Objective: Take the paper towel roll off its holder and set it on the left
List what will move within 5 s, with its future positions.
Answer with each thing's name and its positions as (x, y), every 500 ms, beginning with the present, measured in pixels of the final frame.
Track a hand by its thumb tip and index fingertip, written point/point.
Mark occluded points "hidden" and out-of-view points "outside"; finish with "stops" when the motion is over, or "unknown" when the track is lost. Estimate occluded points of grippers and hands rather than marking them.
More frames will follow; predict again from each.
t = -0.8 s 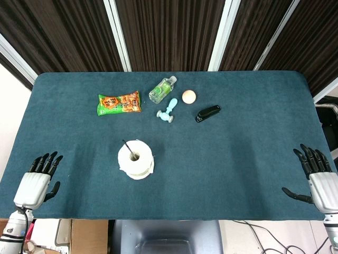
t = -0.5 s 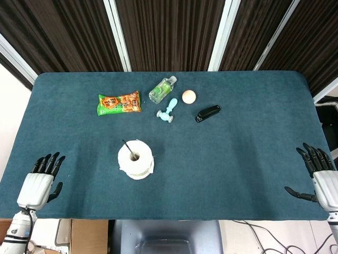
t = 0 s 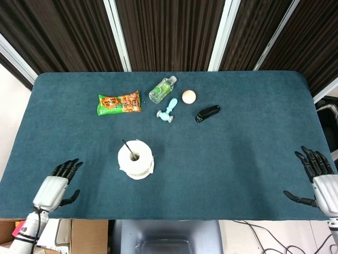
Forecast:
white paper towel roll: (136, 160) (136, 160) (142, 159) (147, 157) (152, 157) (152, 153) (147, 144) (124, 120) (91, 119) (74, 141) (73, 155)
black wire towel holder: (136, 159) (136, 159) (142, 158) (147, 156) (152, 156) (154, 156) (153, 155) (152, 151) stops
left robot hand: (79, 190)/(82, 163) (104, 182)/(106, 153) (123, 180)/(124, 150) (138, 175)/(137, 145) (147, 171)/(144, 143) (147, 167)/(144, 139) (141, 160)/(139, 129) (119, 141)/(115, 104) (88, 139)/(79, 104) (74, 156)/(63, 129) (73, 167)/(61, 144)
right robot hand: (284, 192)/(295, 152) (284, 196)/(296, 157) (285, 199)/(296, 159) (284, 200)/(294, 161) (285, 199)/(296, 159) (286, 197)/(299, 158) (286, 196)/(299, 156) (285, 196)/(297, 156) (283, 196)/(294, 156) (281, 196)/(291, 157) (280, 196)/(289, 157)

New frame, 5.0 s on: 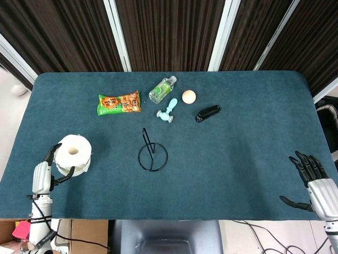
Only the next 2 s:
left robot hand: (73, 167)/(61, 144) (75, 173)/(61, 147) (71, 171)/(65, 144) (68, 171)/(69, 143) (67, 175)/(70, 148)
right robot hand: (280, 196)/(289, 157) (280, 197)/(290, 157) (282, 196)/(292, 156) (284, 195)/(295, 155) (286, 195)/(298, 155)

